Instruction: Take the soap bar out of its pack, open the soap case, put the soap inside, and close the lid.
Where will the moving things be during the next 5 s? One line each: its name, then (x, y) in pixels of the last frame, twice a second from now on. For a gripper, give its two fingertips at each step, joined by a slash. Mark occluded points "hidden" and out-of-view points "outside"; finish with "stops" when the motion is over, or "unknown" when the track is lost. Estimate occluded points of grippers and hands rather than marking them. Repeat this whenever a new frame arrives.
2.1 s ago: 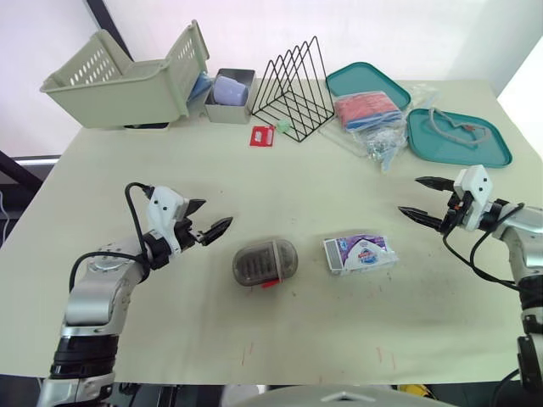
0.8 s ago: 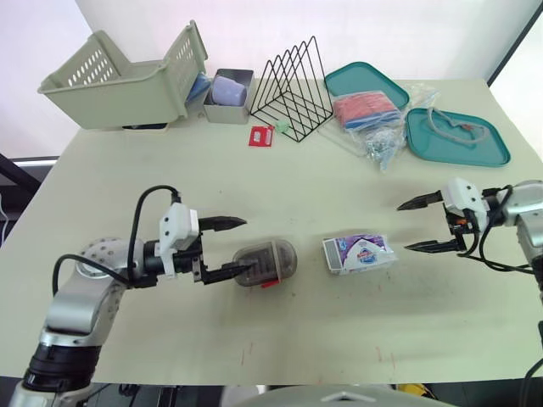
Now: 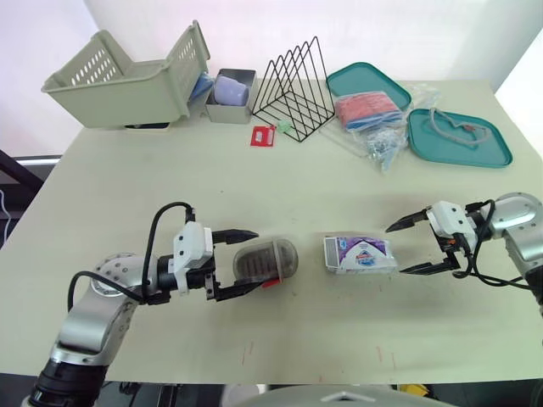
purple and white soap pack: (360, 255) (360, 255) (360, 255) (353, 253) (354, 256) (364, 250) (382, 241) (397, 238) (426, 232) (442, 196) (446, 177)
green soap bar: hidden hidden hidden (339, 255) (337, 257) (346, 252) (361, 242) (366, 241) stops
right gripper: (385, 231)/(399, 271) (373, 237)/(383, 279) (366, 232)/(374, 273) (376, 236)/(377, 259) (379, 241)/(380, 253) (390, 238)/(391, 248) (410, 231)/(410, 241) (426, 228)/(426, 237) (456, 221)/(457, 231) (467, 199)/(464, 207) (457, 190)/(453, 195)

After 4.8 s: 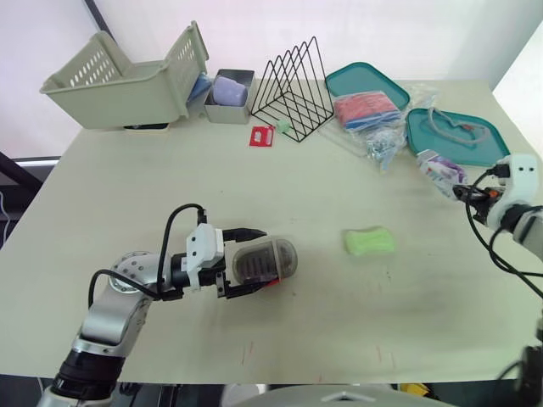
purple and white soap pack: (442, 174) (453, 182) (457, 186) (457, 189) stops
translucent grey soap case body: (258, 264) (256, 264) (254, 264) (254, 265) (254, 265) (255, 265) (256, 266) (256, 267) (256, 266) (258, 260) (265, 243)
clear soap case lid: (287, 259) (285, 259) (283, 259) (283, 259) (283, 259) (284, 259) (285, 261) (286, 261) (285, 261) (288, 255) (295, 238)
slotted grey soap tray: (263, 265) (261, 265) (259, 265) (259, 265) (259, 265) (260, 265) (261, 266) (261, 267) (261, 266) (263, 260) (271, 243)
left gripper: (267, 234)/(269, 282) (267, 231)/(270, 279) (268, 231)/(270, 279) (269, 229)/(272, 278) (267, 233)/(269, 280) (266, 242)/(267, 286) (257, 247)/(257, 290) (251, 250)/(252, 291) (251, 249)/(253, 289) (254, 242)/(257, 281) (261, 225)/(265, 263)
right gripper: (456, 187)/(452, 192) (458, 196)/(454, 201) (457, 199)/(452, 205) (448, 168)/(440, 171) (434, 193)/(433, 217) (423, 227)/(428, 271) (418, 232)/(423, 276) (417, 233)/(422, 276) (417, 234)/(422, 276) (416, 229)/(421, 271) (412, 216)/(418, 255)

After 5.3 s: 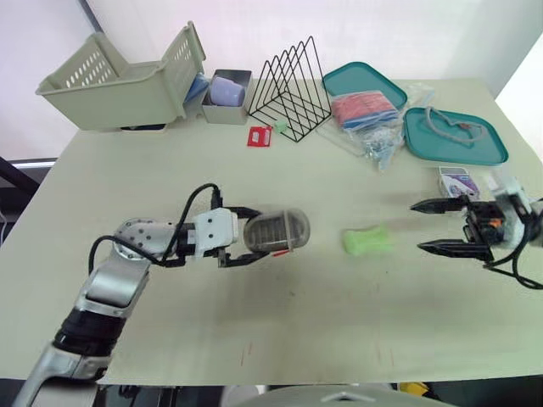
translucent grey soap case body: (269, 233) (297, 226) (315, 221) (316, 219) (316, 215) (313, 216) (310, 220) (310, 222) (308, 221) (305, 219) (302, 220)
clear soap case lid: (299, 228) (328, 223) (347, 218) (348, 215) (351, 212) (377, 206) (412, 209) (419, 208) (412, 203) (409, 204) (407, 203)
slotted grey soap tray: (275, 233) (303, 227) (321, 222) (322, 219) (322, 216) (319, 217) (316, 220) (315, 222) (313, 221) (310, 219) (307, 221)
left gripper: (265, 215)/(270, 253) (294, 208)/(298, 247) (312, 203)/(316, 243) (313, 201)/(317, 241) (312, 198)/(317, 238) (310, 199)/(314, 239) (306, 203)/(310, 242) (305, 205)/(310, 244) (303, 204)/(309, 243) (300, 203)/(305, 240) (296, 206)/(301, 240)
right gripper: (410, 208)/(417, 245) (369, 214)/(374, 230) (343, 217)/(348, 220) (341, 213)/(346, 217) (347, 209)/(351, 213) (372, 204)/(377, 208) (404, 207)/(408, 210) (410, 203)/(414, 206) (411, 191)/(406, 198) (419, 206)/(408, 230) (415, 240)/(417, 284)

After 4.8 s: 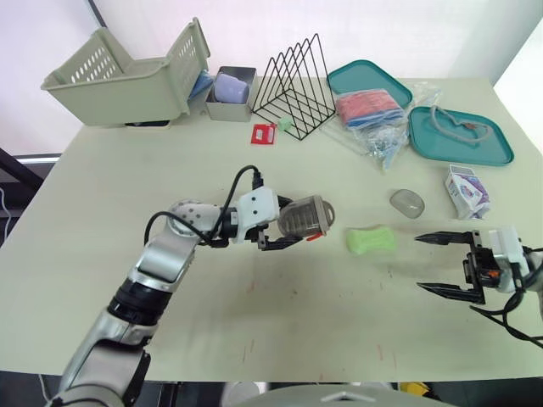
translucent grey soap case body: (303, 217) (301, 226) (305, 227) (302, 227) (285, 228) (275, 225) stops
slotted grey soap tray: (308, 218) (306, 226) (314, 229) (320, 233) stops
left gripper: (297, 203)/(303, 238) (296, 210)/(298, 243) (300, 212)/(300, 244) (296, 211)/(296, 243) (280, 212)/(278, 245) (271, 209)/(270, 242) (269, 201)/(264, 236) (267, 203)/(277, 243) (237, 252)/(251, 291) (257, 259)/(266, 307) (257, 256)/(267, 302)
right gripper: (414, 238)/(416, 283) (417, 242)/(418, 285) (416, 242)/(415, 285) (416, 242)/(415, 284) (417, 240)/(415, 282) (410, 238)/(412, 284) (408, 241)/(411, 286) (400, 215)/(400, 256) (367, 214)/(374, 253) (365, 220)/(371, 256) (362, 221)/(367, 250)

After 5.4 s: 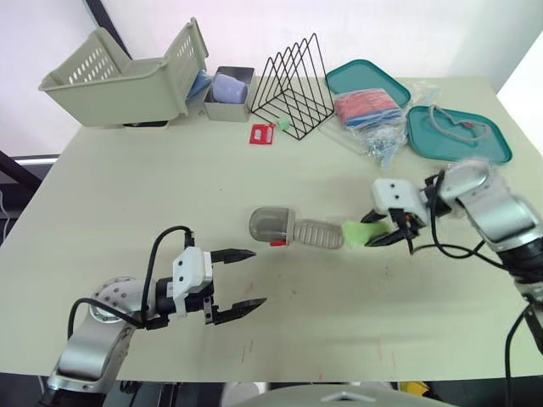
green soap bar: (367, 234) (319, 229) (321, 232) stops
left gripper: (257, 254)/(267, 298) (255, 249)/(267, 292) (255, 248)/(268, 290) (254, 243)/(267, 286) (246, 223)/(255, 263) (249, 206)/(251, 244) (266, 202)/(261, 237) (273, 205)/(268, 239) (275, 205)/(271, 238) (272, 209)/(268, 242) (272, 209)/(268, 243)
right gripper: (360, 221)/(364, 246) (314, 218)/(313, 242) (317, 219)/(315, 244) (325, 214)/(322, 251) (361, 231)/(358, 272) (383, 243)/(381, 286) (385, 246)/(382, 290) (386, 246)/(383, 290) (385, 246)/(381, 290) (346, 225)/(343, 264) (329, 217)/(323, 253)

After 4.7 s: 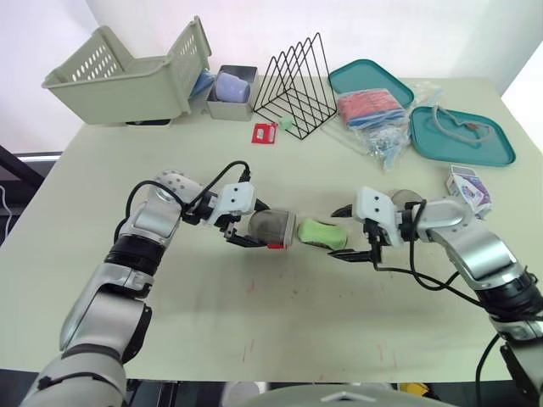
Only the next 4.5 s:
green soap bar: (322, 234) (322, 234) (322, 233) (321, 232) (317, 230) (311, 226) (303, 226) (301, 225) (299, 224) (297, 222)
translucent grey soap case body: (271, 228) (273, 226) (273, 226) (277, 226) (284, 226) (295, 225) (296, 225) (295, 226) stops
slotted grey soap tray: (322, 236) (322, 236) (322, 234) (321, 234) (317, 232) (311, 229) (303, 227) (301, 227) (299, 226) (298, 224)
left gripper: (271, 210)/(267, 244) (272, 208)/(269, 242) (272, 208)/(270, 242) (275, 208)/(273, 243) (282, 208)/(280, 243) (293, 207)/(292, 243) (294, 208)/(292, 243) (293, 208)/(292, 243) (292, 207)/(291, 243) (290, 205)/(289, 241)
right gripper: (330, 215)/(327, 254) (327, 218)/(321, 253) (327, 221)/(321, 248) (326, 221)/(322, 248) (323, 220)/(319, 247) (317, 217)/(313, 247) (328, 208)/(324, 243) (336, 214)/(334, 229) (329, 222)/(329, 226) (344, 223)/(343, 228)

